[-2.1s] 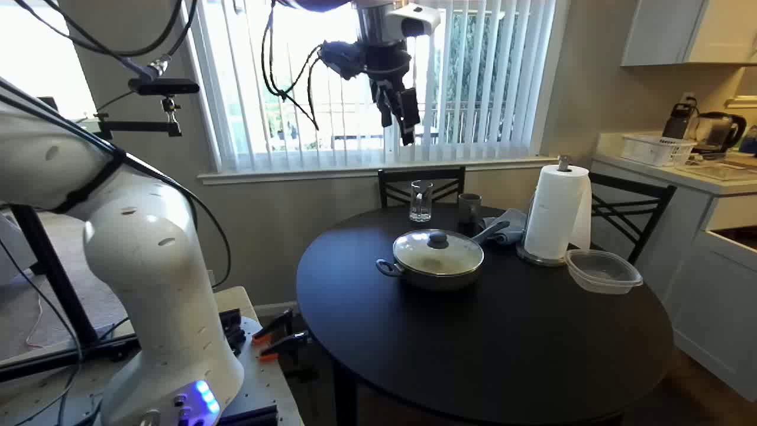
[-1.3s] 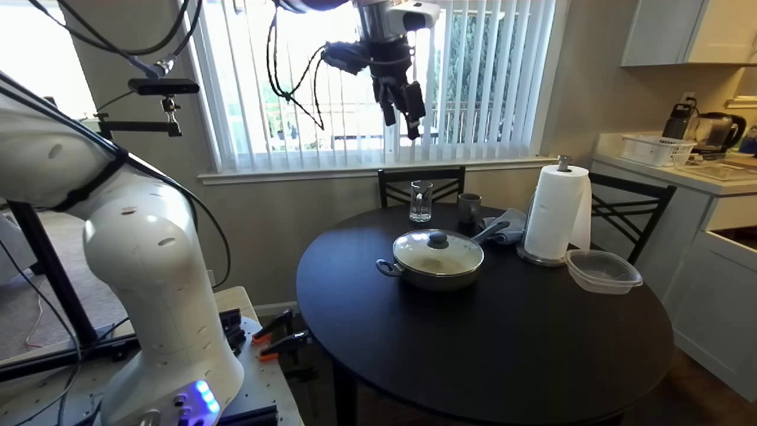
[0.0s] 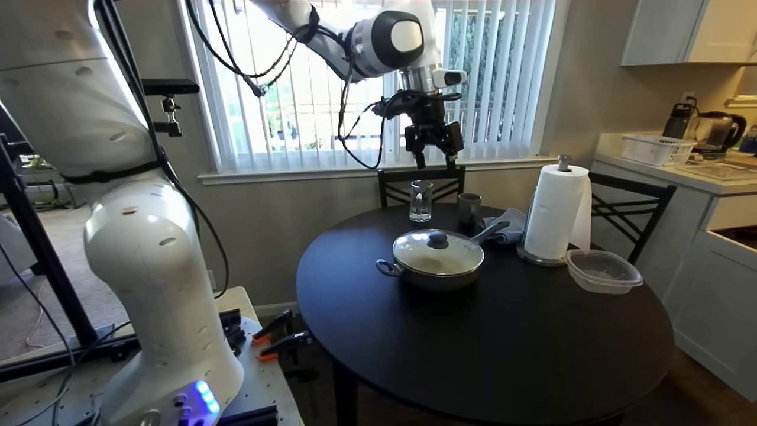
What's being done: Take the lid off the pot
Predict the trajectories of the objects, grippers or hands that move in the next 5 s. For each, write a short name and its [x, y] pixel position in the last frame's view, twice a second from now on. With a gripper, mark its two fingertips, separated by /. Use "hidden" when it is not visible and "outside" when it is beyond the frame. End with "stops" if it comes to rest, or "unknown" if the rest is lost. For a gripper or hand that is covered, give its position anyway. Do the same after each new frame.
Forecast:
gripper: [451, 171]/[424, 169] [461, 185]/[434, 181] [460, 222]/[434, 216] [458, 231]/[433, 225] [462, 240]/[437, 231] [458, 241]/[434, 232] [454, 241]/[430, 232] stops

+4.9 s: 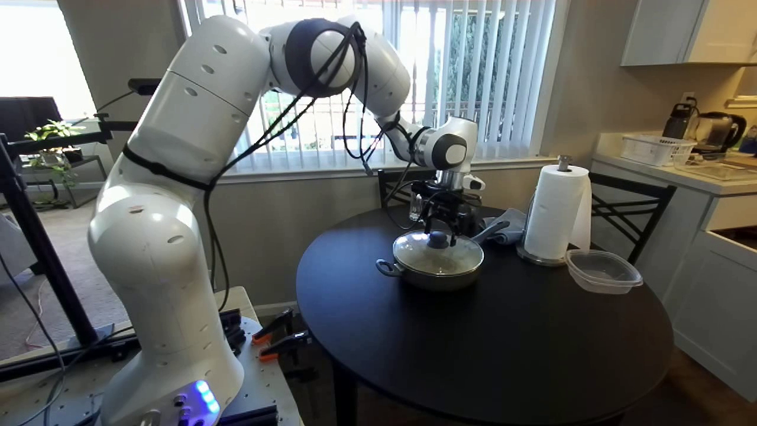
glass pot lid: [438, 252] [438, 252] [438, 252] [438, 252] [438, 252] [438, 252] [441, 247] [454, 242] [473, 250] [486, 274] [496, 301]
gripper: [452, 246]/[428, 235] [449, 244]/[430, 236] [447, 244]/[433, 237] [452, 245]/[429, 234] [450, 246]/[430, 236] [445, 244]/[431, 238] [446, 243]/[432, 236] [458, 226]/[443, 220] [476, 238]/[461, 230] [497, 258]/[483, 247] [499, 293]/[487, 278]

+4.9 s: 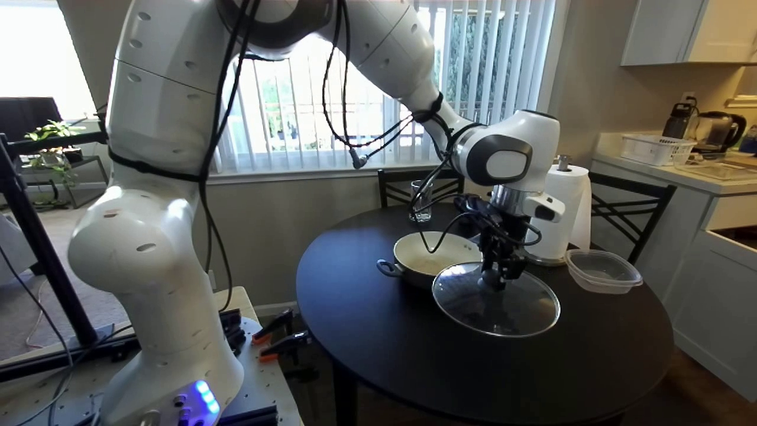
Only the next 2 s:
glass pot lid: [496, 299] [501, 315] [505, 330] [507, 340] [507, 342]
gripper: [499, 289]/[487, 275] [498, 313]/[488, 298] [503, 324]/[493, 310] [513, 328]/[502, 311] [517, 322]/[503, 298]

